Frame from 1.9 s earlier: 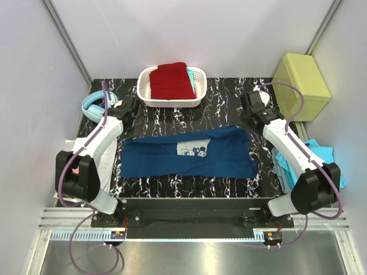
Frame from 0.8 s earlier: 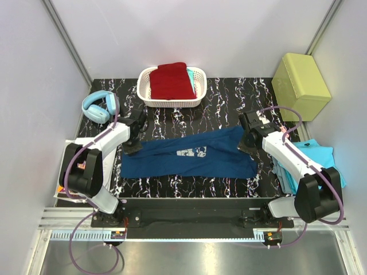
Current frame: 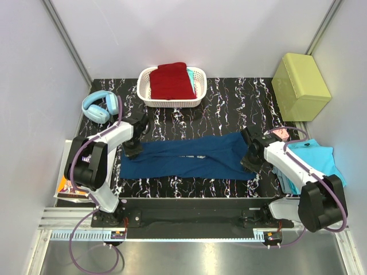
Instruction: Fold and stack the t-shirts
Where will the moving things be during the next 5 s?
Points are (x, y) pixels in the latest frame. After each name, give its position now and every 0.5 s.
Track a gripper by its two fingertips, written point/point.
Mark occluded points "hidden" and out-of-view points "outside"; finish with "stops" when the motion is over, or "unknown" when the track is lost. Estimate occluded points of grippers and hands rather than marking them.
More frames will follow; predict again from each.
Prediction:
robot's left gripper: (132, 159)/(132, 159) (132, 158)/(132, 158) (126, 150)/(141, 145) (132, 140)/(146, 136) (134, 141)/(148, 137) (135, 142)/(149, 138) (135, 144)/(149, 139) (136, 144)/(149, 140) (136, 145)/(149, 141) (137, 146)/(150, 142) (139, 147)/(152, 144)
robot's right gripper: (246, 171)/(246, 171) (245, 175)/(245, 175) (239, 144)/(254, 153) (232, 139)/(234, 139) (225, 143)/(229, 145) (223, 148)/(227, 150) (221, 144)/(228, 147) (221, 148)/(228, 151) (223, 153)/(225, 154) (226, 151)/(226, 151) (221, 165)/(221, 165)

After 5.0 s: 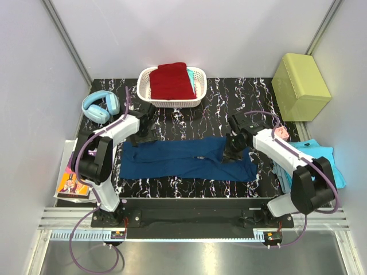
dark blue t-shirt: (192, 159) (191, 160) (191, 160) (191, 159) (191, 157) (192, 152) (192, 149) stops
robot's left gripper: (139, 147)/(152, 143) (139, 147)/(152, 144) (140, 148)/(153, 145) (138, 148)/(151, 145) (136, 150)/(149, 146) (139, 143)/(150, 139) (136, 132)/(149, 128) (142, 143)/(146, 142) (140, 142)/(147, 141) (134, 148)/(140, 147) (133, 148)/(133, 148)
robot's right gripper: (222, 162)/(222, 162) (216, 176)/(216, 176) (210, 146)/(226, 150) (222, 143)/(233, 147) (225, 141)/(236, 146) (227, 129)/(237, 135) (229, 125)/(240, 132) (231, 130)/(231, 130) (225, 133)/(227, 134) stops

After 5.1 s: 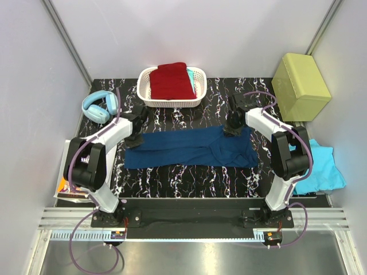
dark blue t-shirt: (192, 147) (192, 147) (192, 147) (192, 148) (192, 148) (191, 148) (192, 148) (196, 147) (201, 145) (205, 146) (205, 146)
robot's left gripper: (133, 149)/(133, 149) (124, 156)/(138, 152) (137, 149)/(141, 147) (137, 153)/(141, 152) (138, 154)/(142, 152) (142, 153)/(142, 153) (143, 154)/(143, 154) (158, 172)/(158, 172) (179, 181)/(179, 181) (203, 181)/(203, 181) (203, 181)/(203, 181)
robot's right gripper: (225, 135)/(226, 136) (224, 135)/(225, 136) (224, 136)/(226, 136) (227, 137)/(230, 139) (227, 148)/(236, 154) (230, 152)/(230, 152) (231, 152)/(231, 152) (236, 132)/(236, 132) (226, 117)/(226, 117) (225, 115)/(225, 115) (223, 115)/(223, 115)

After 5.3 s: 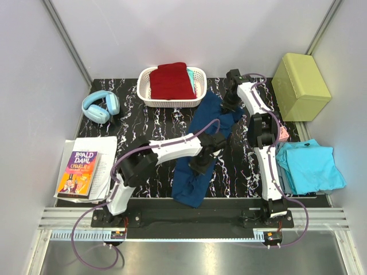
dark blue t-shirt: (205, 147) (205, 147) (206, 146) (206, 146) (206, 146) (206, 146) (215, 144) (225, 143) (228, 142) stops
robot's left gripper: (197, 176)/(197, 176) (213, 184)/(213, 184) (184, 155)/(188, 157) (177, 153)/(184, 156) (175, 152)/(181, 154) (173, 155)/(178, 157) (173, 154)/(178, 156) (172, 156)/(177, 157) (173, 156)/(177, 158) (204, 125)/(208, 126) (207, 129)/(211, 129)
robot's right gripper: (222, 114)/(222, 114) (220, 114)/(220, 114) (216, 105)/(230, 112) (214, 123)/(230, 129) (215, 144)/(230, 149) (217, 147)/(223, 149) (223, 148)/(223, 148) (245, 142)/(245, 142) (240, 132)/(254, 139) (241, 115)/(256, 123) (235, 135)/(250, 141)

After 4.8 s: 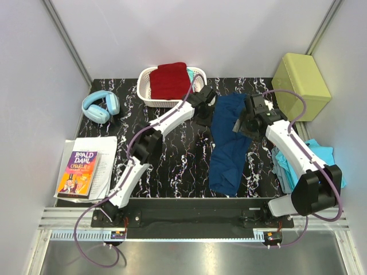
dark blue t-shirt: (229, 142) (229, 142) (229, 142) (228, 142) (228, 142) (228, 142) (228, 142) (227, 142) (219, 141) stops
robot's left gripper: (207, 126)/(211, 127) (209, 132)/(219, 134) (207, 131)/(207, 131) (199, 129)/(204, 129) (204, 131)/(210, 132) (211, 127)/(217, 128) (212, 131)/(217, 132) (212, 131)/(212, 131) (195, 125)/(195, 125) (188, 130)/(197, 131) (196, 164)/(204, 169)
robot's right gripper: (236, 132)/(250, 139) (235, 135)/(250, 142) (235, 136)/(250, 142) (235, 137)/(250, 143) (236, 139)/(250, 145) (236, 140)/(250, 146) (236, 140)/(250, 146) (236, 140)/(250, 146) (236, 140)/(250, 146) (235, 143)/(250, 149) (233, 167)/(248, 174)

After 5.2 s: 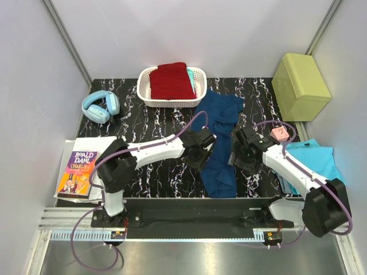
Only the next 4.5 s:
dark blue t-shirt: (216, 140) (216, 140) (216, 140) (216, 140) (216, 141) (214, 143) (213, 144) stops
robot's left gripper: (193, 167)/(201, 171) (207, 151)/(215, 155) (216, 161)/(224, 165) (215, 167)/(223, 172) (219, 174)/(219, 174) (203, 177)/(203, 177) (191, 180)/(191, 180) (178, 187)/(178, 187) (179, 180)/(183, 182) (175, 158)/(184, 161)
robot's right gripper: (230, 166)/(245, 172) (229, 165)/(243, 171) (233, 157)/(248, 164) (235, 157)/(250, 163) (239, 148)/(255, 155) (237, 147)/(253, 154) (231, 152)/(246, 159) (229, 153)/(245, 159) (225, 154)/(240, 160) (221, 159)/(234, 163)

